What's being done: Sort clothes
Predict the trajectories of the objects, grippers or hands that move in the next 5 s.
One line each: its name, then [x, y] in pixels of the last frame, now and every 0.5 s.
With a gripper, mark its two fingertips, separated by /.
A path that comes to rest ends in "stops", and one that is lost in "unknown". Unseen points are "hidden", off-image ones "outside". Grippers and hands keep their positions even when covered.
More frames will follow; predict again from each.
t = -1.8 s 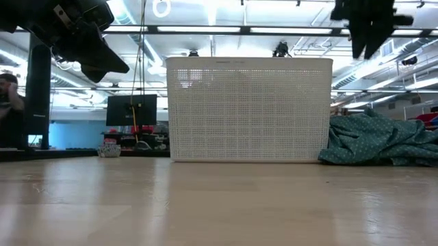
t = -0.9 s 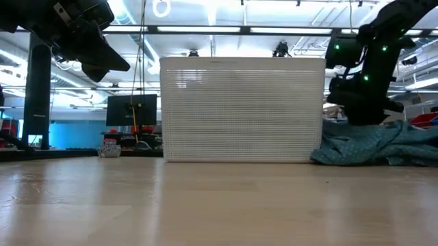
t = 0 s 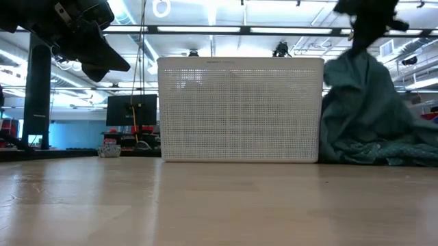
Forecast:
green dotted shirt: [372, 122] [365, 99] [352, 87] [330, 55] [331, 40] [316, 59] [302, 78] [296, 90] [296, 97] [296, 104] [296, 104]
robot's right gripper: [353, 59]/[353, 59] [339, 2]/[339, 2] outside outside outside outside outside [242, 56]/[242, 56] [234, 120]/[236, 120] [228, 98]/[235, 100] [246, 35]/[254, 42]

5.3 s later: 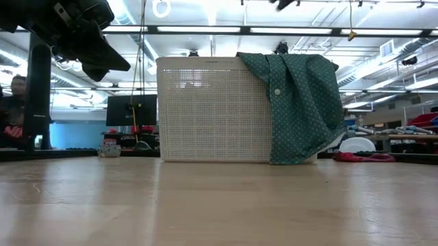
green dotted shirt: [296, 104] [296, 104] [296, 104] [296, 104] [294, 103] [290, 101] [284, 77] [271, 59] [254, 56] [245, 77] hidden
robot's right gripper: [271, 5]/[277, 12] outside [344, 52]/[353, 54] [336, 86]/[345, 87] [325, 99]/[333, 100] [321, 101]/[321, 101] [285, 24]/[285, 24] outside outside [226, 21]/[226, 21] [222, 85]/[222, 85]

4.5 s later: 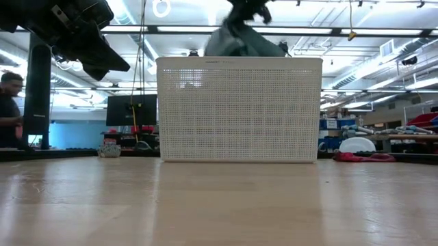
red sock: [363, 157] [363, 157] [363, 157] [363, 157] [363, 157] [363, 157] [363, 157] [363, 157] [364, 157] [362, 151] [347, 110]
robot's right gripper: [226, 21]/[226, 21] [222, 85]/[222, 85] [212, 122]/[214, 123] [213, 85]/[220, 90] [243, 41]/[250, 48] [301, 36]/[310, 38] [339, 82]/[351, 83] [349, 139]/[363, 139] [344, 159]/[357, 159] [351, 152]/[352, 152] [347, 102]/[347, 102]

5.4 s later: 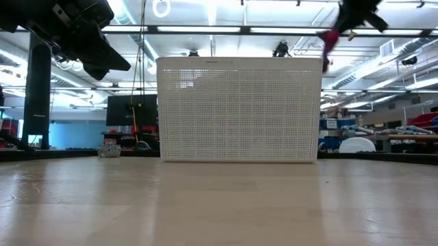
red sock: [328, 48] [277, 37] [236, 41] hidden hidden hidden hidden hidden hidden hidden hidden
robot's left gripper: [132, 72]/[132, 72] [132, 72]/[132, 72] [132, 72]/[132, 72] [132, 72]/[132, 72] [132, 72]/[132, 72] [134, 73]/[134, 73] [133, 73]/[133, 73] [135, 68]/[135, 68] [120, 64]/[120, 64] [113, 66]/[113, 66] [109, 62]/[109, 62]
robot's right gripper: [329, 40]/[329, 40] [279, 26]/[280, 26] [238, 28]/[240, 30] [240, 31]/[245, 37] [249, 43]/[254, 49] [284, 25]/[286, 34] [336, 62]/[333, 69] [349, 80]/[341, 88] [349, 65]/[340, 75] [349, 55]/[340, 65] [345, 45]/[337, 54]

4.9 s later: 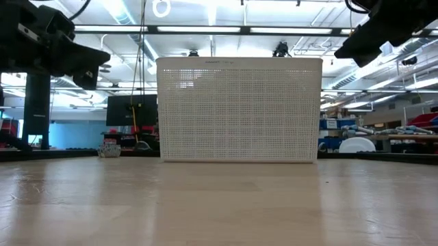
robot's right gripper: [344, 47]/[335, 56] [349, 71]/[342, 77] [351, 100]/[345, 104] [359, 107]/[351, 110] [354, 99]/[346, 103] [341, 101]/[339, 105] stops

